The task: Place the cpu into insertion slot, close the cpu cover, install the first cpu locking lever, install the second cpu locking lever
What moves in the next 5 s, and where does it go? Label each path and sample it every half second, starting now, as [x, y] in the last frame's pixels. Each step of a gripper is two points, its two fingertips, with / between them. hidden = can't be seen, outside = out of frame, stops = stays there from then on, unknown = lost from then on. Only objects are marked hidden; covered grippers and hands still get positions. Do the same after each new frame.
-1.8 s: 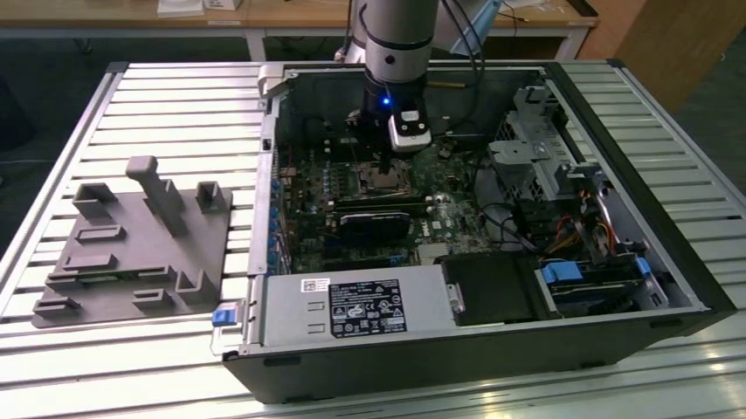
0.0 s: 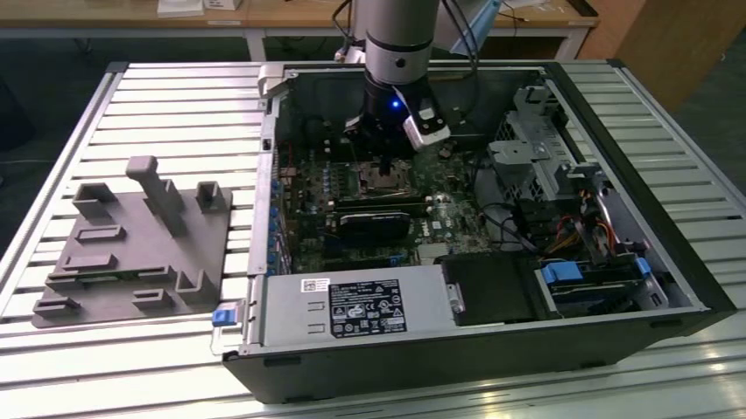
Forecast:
gripper: [385, 176]/[384, 176] [383, 176]/[382, 176] [378, 177]/[378, 177] [373, 178]/[373, 178] stops

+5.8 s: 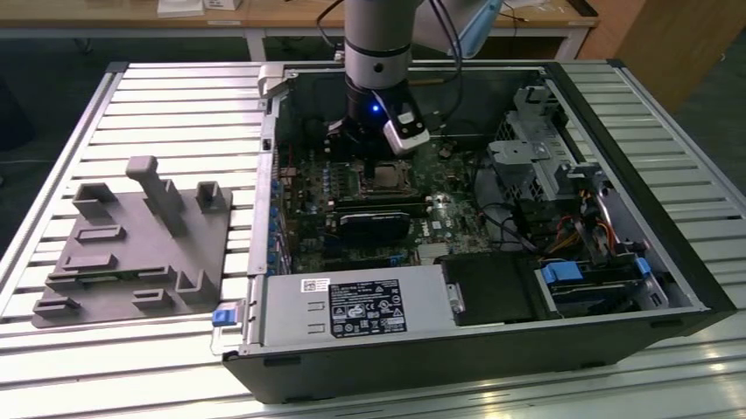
metal CPU cover: [367, 166] [370, 167] [374, 168] [377, 170] [380, 172] stops
gripper: [370, 179]/[370, 179] [371, 179]/[371, 179] [376, 178]/[375, 178] [378, 178]/[378, 178] [384, 178]/[383, 178] [385, 178]/[385, 178] [386, 175]/[385, 175] [386, 171]/[386, 171] [387, 167]/[386, 167] stops

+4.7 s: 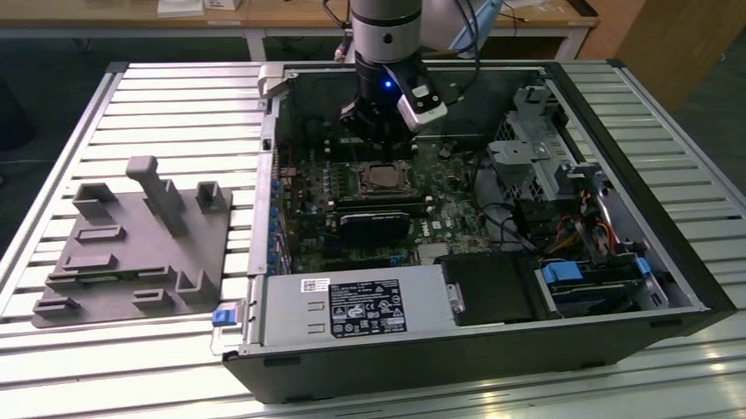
gripper: [387, 164]/[387, 164] [387, 164]/[387, 164] [387, 164]/[387, 164] [383, 164]/[382, 165] [373, 165]/[373, 165] [364, 166]/[364, 166] [358, 166]/[357, 166] [355, 166]/[355, 166] [354, 166]/[353, 166] stops

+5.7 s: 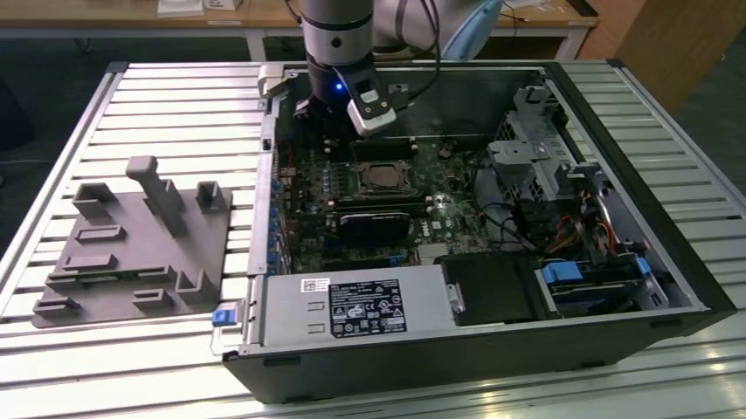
metal CPU locking lever: [353, 152] [353, 152] [353, 152] [353, 152] [355, 151] [359, 148] [365, 149] [371, 151] [376, 153] stops
gripper: [346, 161]/[346, 161] [343, 155]/[343, 155] [342, 148]/[341, 148] [341, 144]/[341, 144] [345, 144]/[345, 144] [355, 144]/[354, 144] [364, 144]/[363, 144] [365, 143]/[364, 143] [370, 143]/[370, 143] [377, 142]/[377, 143] [381, 143]/[380, 143]

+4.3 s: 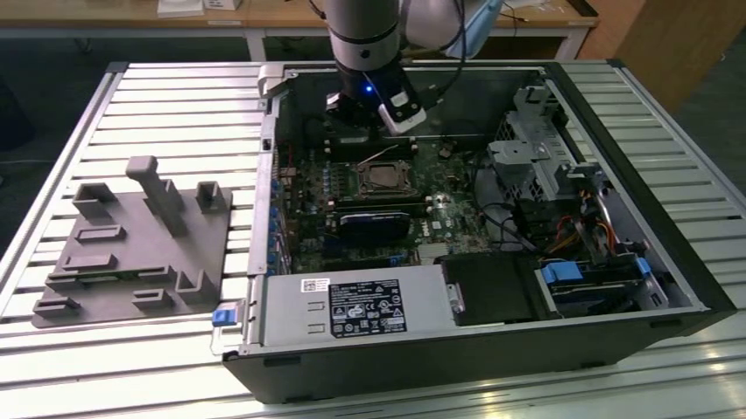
gripper: [375, 143]/[374, 143] [380, 142]/[380, 142] [381, 145]/[381, 145] [383, 148]/[382, 148] [384, 151]/[383, 151] stops

